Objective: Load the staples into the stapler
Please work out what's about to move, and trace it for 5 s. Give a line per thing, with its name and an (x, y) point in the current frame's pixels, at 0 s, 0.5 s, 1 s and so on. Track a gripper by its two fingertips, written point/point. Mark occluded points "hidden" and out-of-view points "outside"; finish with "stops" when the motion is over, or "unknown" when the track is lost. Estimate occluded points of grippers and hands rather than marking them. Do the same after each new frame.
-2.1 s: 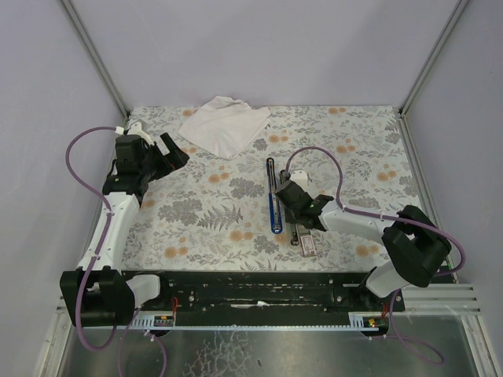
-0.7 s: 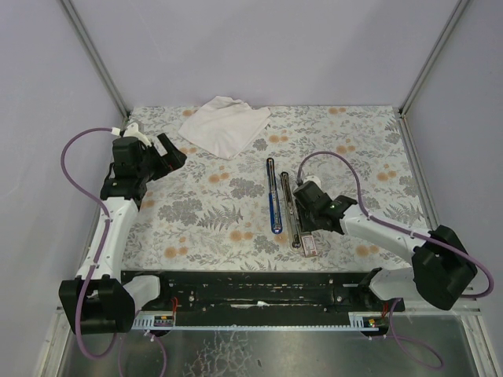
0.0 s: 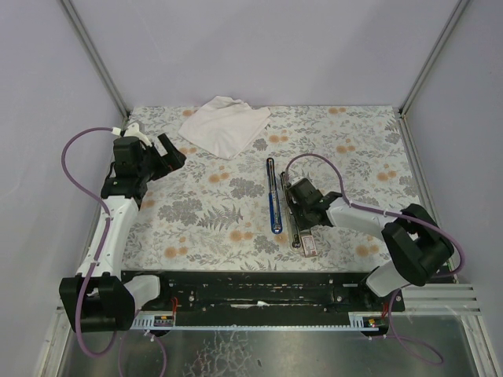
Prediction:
silver staple strip: hidden hidden hidden (303, 221) hidden hidden hidden (303, 212) (279, 198) (261, 188) (261, 192)
robot's left gripper: (160, 166)/(183, 155) (160, 166)/(183, 155) (161, 167)/(184, 156) (198, 171)/(221, 169) (203, 174)/(225, 173) (202, 174)/(225, 173) (202, 174)/(225, 173) (212, 181)/(232, 180) (250, 197)/(260, 199) (262, 195)/(263, 197) (265, 193)/(265, 194)
robot's right gripper: (300, 225)/(305, 223) (300, 222)/(302, 222) (302, 222)/(302, 222) (299, 210)/(299, 210) (301, 216)/(309, 213) (300, 216)/(307, 214) (302, 216)/(305, 216) (304, 208)/(307, 208) (273, 183)/(275, 183) (261, 181)/(261, 180) (260, 186)/(261, 185)

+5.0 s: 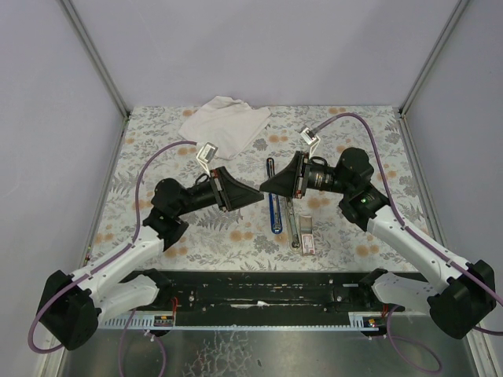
silver staple strip: (261, 192) (260, 197) hidden hidden hidden hidden (252, 239) hidden hidden hidden hidden
robot's left gripper: (264, 193)/(265, 194) (265, 193)/(265, 194) (249, 223)/(251, 223) (242, 234)/(245, 234) (242, 237)/(247, 238) (252, 240)/(263, 240) (214, 186)/(235, 180) (160, 155)/(187, 145) (159, 159)/(186, 150) stops
robot's right gripper: (260, 186)/(261, 185) (261, 187)/(263, 184) (276, 191)/(289, 188) (280, 200)/(295, 197) (281, 201)/(295, 199) (280, 203)/(294, 201) (258, 223)/(269, 218) (250, 238)/(260, 231) (250, 236)/(256, 231) (250, 235)/(254, 231) (255, 228)/(258, 226)

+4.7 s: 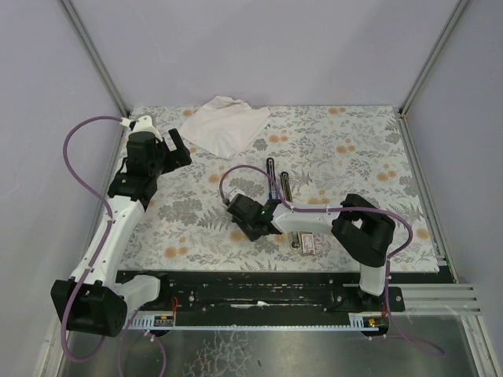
robot's right gripper: (251, 234)/(254, 232) (258, 215)/(261, 213) (271, 211)/(274, 210) (273, 211)/(276, 211) (274, 212)/(277, 211) (275, 213)/(278, 212) (275, 213)/(280, 213) (280, 205)/(292, 203) (304, 223)/(315, 219) (303, 229)/(311, 225) (303, 227)/(309, 225)

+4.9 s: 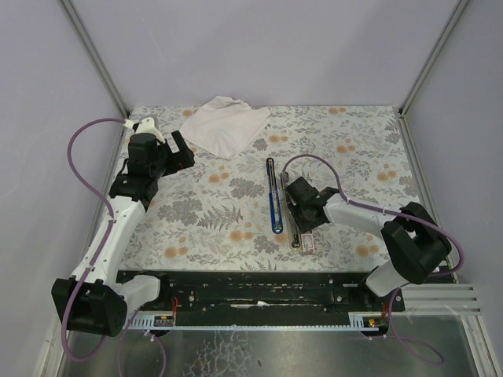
small red and white staple box: (307, 234) (306, 231) (306, 229) (304, 226) stops
silver staple strip: hidden hidden hidden hidden hidden hidden (310, 207) (322, 204) (322, 208) (286, 213) (263, 228)
robot's left gripper: (164, 161)/(191, 152) (165, 161)/(192, 152) (166, 161)/(192, 152) (166, 161)/(192, 152) (166, 161)/(193, 153) (166, 161)/(193, 153) (166, 161)/(193, 153) (166, 161)/(193, 153) (169, 163)/(195, 154) (184, 177)/(207, 168) (186, 190)/(208, 180)
robot's right gripper: (303, 229)/(310, 226) (302, 224)/(309, 221) (301, 223)/(310, 218) (300, 223)/(309, 218) (299, 216)/(308, 211) (299, 215)/(304, 213) (304, 212)/(305, 211) (324, 198)/(325, 198) (321, 207)/(323, 207) (284, 208)/(285, 207) (257, 229)/(259, 228)

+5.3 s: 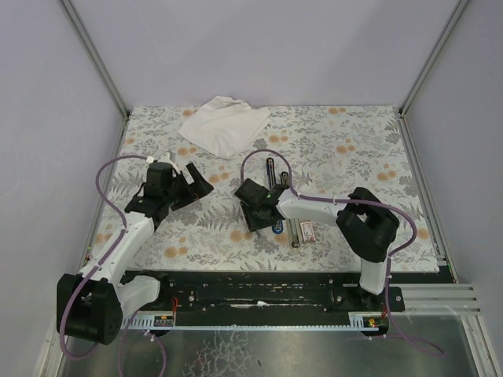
robot's left gripper: (192, 197)/(213, 187) (235, 224)/(249, 217) (249, 229)/(256, 225) (251, 231)/(256, 228) (253, 231)/(256, 229) (255, 230)/(257, 229) (256, 228)/(256, 228) (256, 224)/(256, 224) (242, 225)/(249, 221) (223, 217)/(236, 208) (214, 217)/(229, 207)
robot's right gripper: (252, 229)/(263, 225) (279, 213)/(292, 210) (283, 215)/(297, 212) (283, 214)/(297, 212) (283, 215)/(297, 212) (283, 217)/(297, 214) (282, 217)/(297, 214) (278, 215)/(293, 211) (270, 226)/(285, 221) (256, 226)/(266, 222) (253, 230)/(261, 226)

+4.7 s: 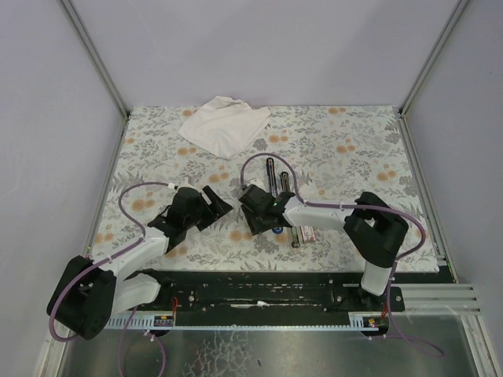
silver staple strip: hidden hidden hidden (253, 198) (241, 198) (237, 196) (237, 196) (237, 201) hidden hidden hidden
robot's left gripper: (217, 217)/(231, 207) (213, 217)/(228, 207) (214, 212)/(230, 203) (231, 203)/(244, 200) (240, 201)/(245, 205) (243, 198)/(244, 200) (243, 197)/(244, 198) (241, 204)/(242, 204) (239, 228)/(242, 227) (237, 236)/(240, 236) (239, 237)/(248, 237)
robot's right gripper: (254, 229)/(264, 224) (254, 229)/(259, 227) (257, 229)/(259, 228) (252, 195)/(254, 194) (238, 192)/(239, 191) (236, 191)/(237, 190) (236, 191)/(237, 190) (243, 192)/(249, 188) (261, 201)/(272, 197) (267, 205)/(279, 201) (266, 207)/(279, 203)

